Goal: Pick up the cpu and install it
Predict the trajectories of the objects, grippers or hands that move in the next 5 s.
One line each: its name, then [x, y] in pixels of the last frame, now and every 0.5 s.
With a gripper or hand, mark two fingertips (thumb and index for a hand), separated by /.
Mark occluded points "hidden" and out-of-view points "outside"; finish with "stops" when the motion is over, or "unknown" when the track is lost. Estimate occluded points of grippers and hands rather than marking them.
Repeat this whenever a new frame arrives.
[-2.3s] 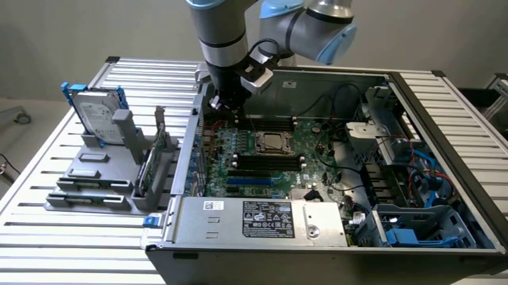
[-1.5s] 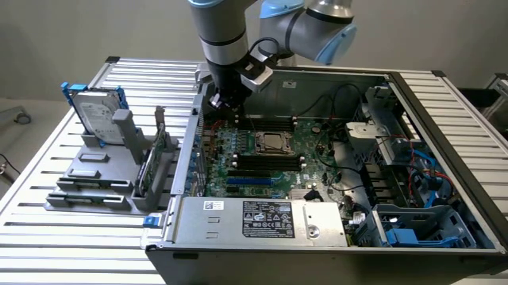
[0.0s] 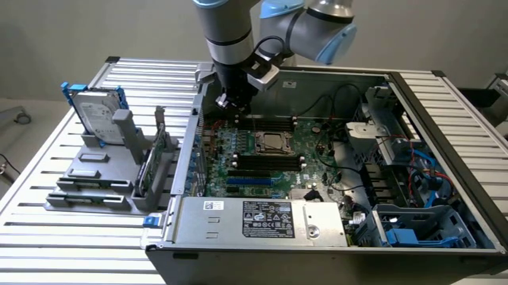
metal CPU socket lever: [254, 123] [261, 123] [267, 123] stops
gripper: [245, 112]/[246, 112] [251, 112]/[251, 112] [258, 112]/[258, 112] [259, 113]/[259, 113] [259, 115]/[259, 115] [258, 118]/[259, 118] [258, 121]/[258, 120] [258, 123]/[258, 123] stops

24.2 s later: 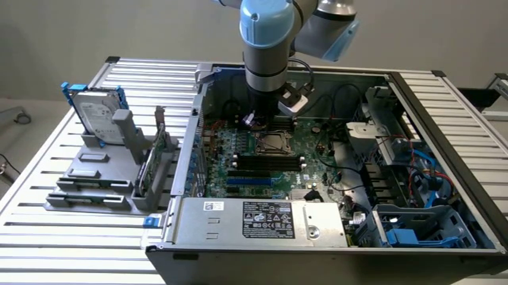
hand on the left: outside outside outside outside outside outside outside outside [11, 79]/[10, 90] [66, 27]/[64, 35] outside

